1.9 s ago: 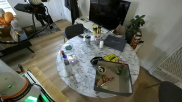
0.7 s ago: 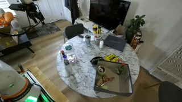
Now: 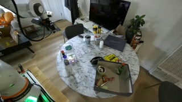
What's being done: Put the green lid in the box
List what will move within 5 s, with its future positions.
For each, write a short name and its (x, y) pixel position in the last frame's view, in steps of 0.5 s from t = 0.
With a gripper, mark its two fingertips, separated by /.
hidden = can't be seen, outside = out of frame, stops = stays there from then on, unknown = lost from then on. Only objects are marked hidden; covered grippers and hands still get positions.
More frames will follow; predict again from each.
gripper: (54, 32)/(49, 30) (63, 37)/(58, 36) (63, 37)/(58, 36) (66, 40)/(61, 39) (68, 43)/(63, 42) (69, 44)/(66, 44) (68, 46)/(67, 46) (68, 46)/(66, 45) (67, 46)/(66, 46) (67, 46)/(67, 45) (68, 43)/(68, 43)

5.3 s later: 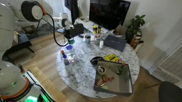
green lid: (71, 42) (78, 40) (83, 42) (87, 42) (94, 48) (98, 51) (100, 52) (103, 55) (105, 61) (105, 65) (104, 67)
gripper: (69, 41)/(69, 41) (75, 40)/(75, 40) (81, 42)/(81, 42) (83, 41)/(83, 41) (92, 46)/(92, 46) (94, 51)/(94, 51) (96, 50)/(96, 49) (103, 52)/(103, 52) (104, 59)/(104, 59) (104, 62)/(104, 62) (104, 63)/(104, 62)

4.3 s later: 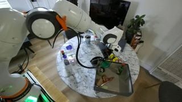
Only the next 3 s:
green lid: (106, 64) (105, 66) (104, 68) (102, 70) stops
gripper: (104, 61)/(104, 61) (104, 62)/(104, 62) (103, 64)/(103, 64) (101, 66)/(101, 66) (99, 66)/(99, 66) (99, 67)/(98, 64) (107, 66)/(104, 59)

